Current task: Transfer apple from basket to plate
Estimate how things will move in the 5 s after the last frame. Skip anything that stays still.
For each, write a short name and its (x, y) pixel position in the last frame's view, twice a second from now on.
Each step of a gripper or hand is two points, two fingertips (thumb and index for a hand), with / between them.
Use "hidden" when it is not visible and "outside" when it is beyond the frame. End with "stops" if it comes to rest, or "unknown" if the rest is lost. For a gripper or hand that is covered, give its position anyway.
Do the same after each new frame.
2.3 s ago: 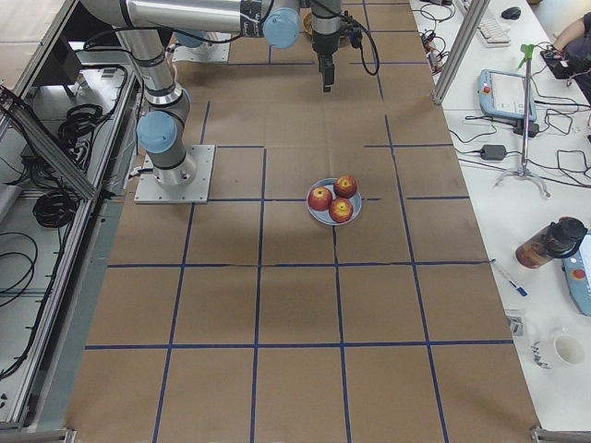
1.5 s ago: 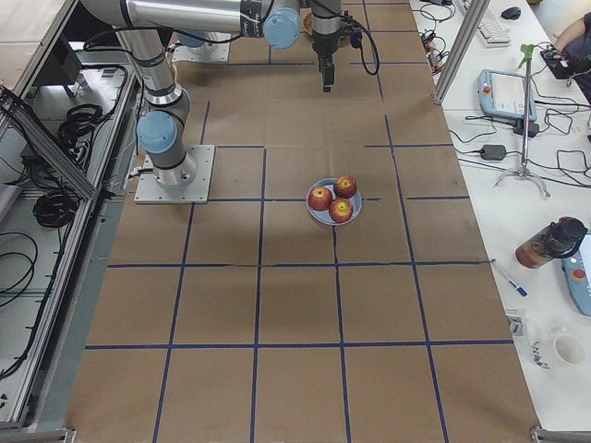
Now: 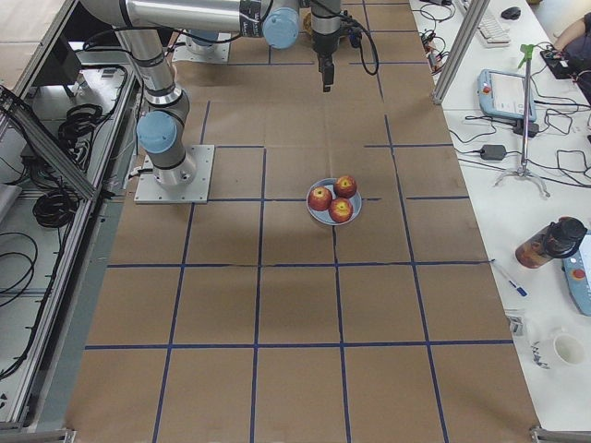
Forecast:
person's hand: outside outside outside outside outside (570, 50)/(577, 53) (570, 34)/(575, 37) (557, 27)/(555, 27) outside outside outside
robot's left gripper: outside/(330, 7) (336, 14)/(333, 23) (331, 22)/(329, 31) (328, 28)/(327, 34) (331, 18)/(331, 23) (327, 21)/(327, 28) (326, 26)/(326, 32) (325, 37)/(326, 43) (322, 63)/(322, 71) (323, 84)/(323, 92) (326, 91)/(326, 100)

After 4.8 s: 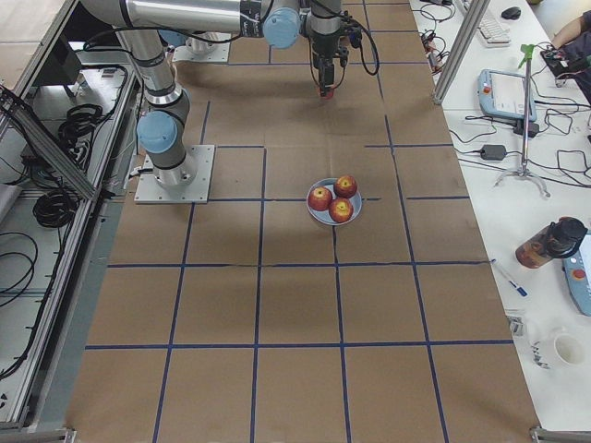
red-yellow apple: (327, 91) (326, 94) (326, 94) (326, 94) (326, 94) (326, 94) (326, 94) (328, 93) (331, 90) (335, 87) (339, 95)
robot's left gripper: (325, 89)/(325, 97) (327, 92)/(327, 103) (328, 79)/(328, 93) (328, 30)/(327, 45) outside outside stops
robot's right gripper: (323, 73)/(327, 92) (323, 73)/(327, 92) (323, 73)/(327, 92) (323, 73)/(327, 91) (328, 67)/(331, 85) (332, 60)/(335, 77) (335, 71)/(336, 87) (330, 87)/(332, 102) (329, 93)/(330, 105) (336, 88)/(337, 97) (344, 95)/(346, 104)

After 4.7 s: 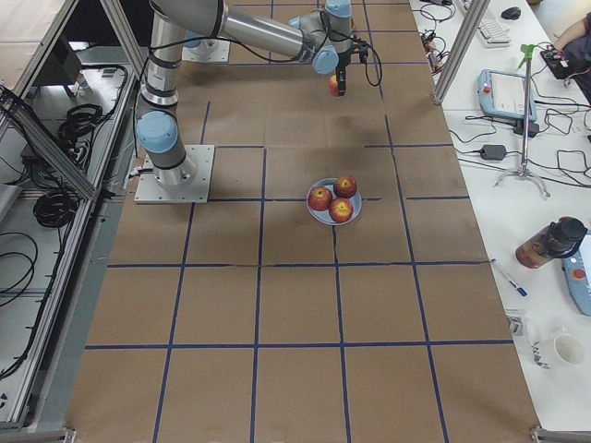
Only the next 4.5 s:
red-yellow apple: (336, 86) (341, 104) (340, 144) (339, 171) (337, 188) stops
robot's right gripper: (341, 87)/(342, 96) (345, 104)/(347, 113) (344, 143)/(349, 154) (343, 174)/(348, 186) (339, 187)/(344, 198) (338, 187)/(343, 199) (340, 177)/(349, 197) (342, 142)/(351, 162) (325, 99)/(328, 119) (315, 79)/(316, 98)

